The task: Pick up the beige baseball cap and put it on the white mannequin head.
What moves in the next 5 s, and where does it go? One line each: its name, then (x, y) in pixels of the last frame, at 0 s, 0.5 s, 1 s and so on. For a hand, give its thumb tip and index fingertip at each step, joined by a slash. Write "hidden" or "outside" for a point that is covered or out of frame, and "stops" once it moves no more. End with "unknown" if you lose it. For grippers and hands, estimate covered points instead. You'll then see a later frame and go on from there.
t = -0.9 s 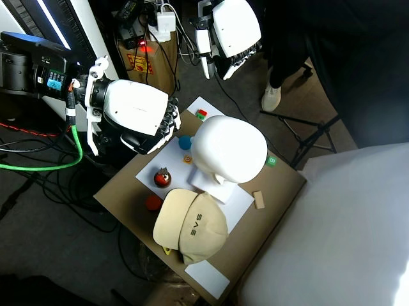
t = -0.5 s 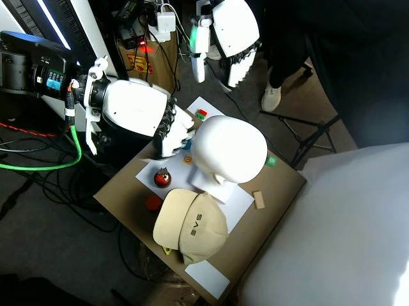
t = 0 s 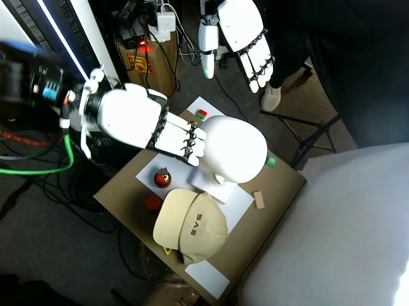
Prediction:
beige baseball cap: (191, 225) (191, 225) (191, 225) (191, 225) (191, 225) (192, 225) (187, 226) (192, 229) (213, 235) (240, 235) (261, 214)
left white robot hand: (170, 112)/(204, 135) (172, 157)/(201, 172) (172, 188)/(197, 198) (168, 203)/(194, 212) (171, 212)/(200, 220) (175, 212)/(205, 217) (178, 213)/(199, 214) (187, 216)/(203, 216) (206, 221)/(227, 224) (230, 219)/(257, 223) (249, 196)/(277, 192)
right white robot hand: (209, 78)/(255, 92) (215, 86)/(259, 94) (219, 93)/(263, 97) (214, 98)/(256, 103) (212, 104)/(253, 109) (211, 107)/(252, 113) (209, 107)/(249, 116) (207, 106)/(246, 116) (208, 105)/(247, 113) stops

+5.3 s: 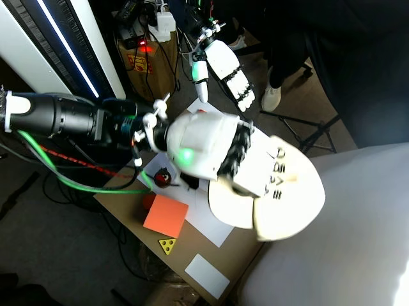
beige baseball cap: (267, 188) (263, 141) (240, 142) (229, 146) (223, 145) (219, 143) (220, 143) (221, 143) (219, 143) stops
left white robot hand: (252, 167)/(278, 152) (242, 121)/(267, 97) (216, 122)/(238, 106) (204, 125)/(224, 114) (198, 124)/(217, 114) (194, 121)/(212, 112) (191, 121)/(213, 113) (189, 121)/(214, 115) (175, 118)/(203, 110) (163, 115)/(193, 108) (160, 117)/(183, 115)
right white robot hand: (204, 102)/(243, 111) (204, 100)/(243, 109) (204, 99)/(244, 108) (205, 99)/(244, 107) (206, 99)/(244, 107) (206, 98)/(245, 106) (206, 98)/(244, 106) (206, 98)/(243, 105) (206, 97)/(244, 104) (207, 96)/(245, 103) (207, 88)/(238, 91)

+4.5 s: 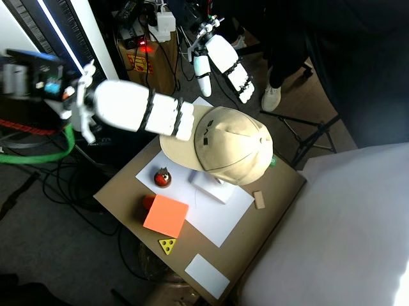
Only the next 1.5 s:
left white robot hand: (163, 115)/(193, 108) (160, 117)/(183, 115) (157, 120)/(172, 122) (155, 121)/(166, 126)
right white robot hand: (207, 96)/(245, 103) (207, 88)/(238, 91) (208, 80)/(232, 80) (208, 75)/(228, 73)

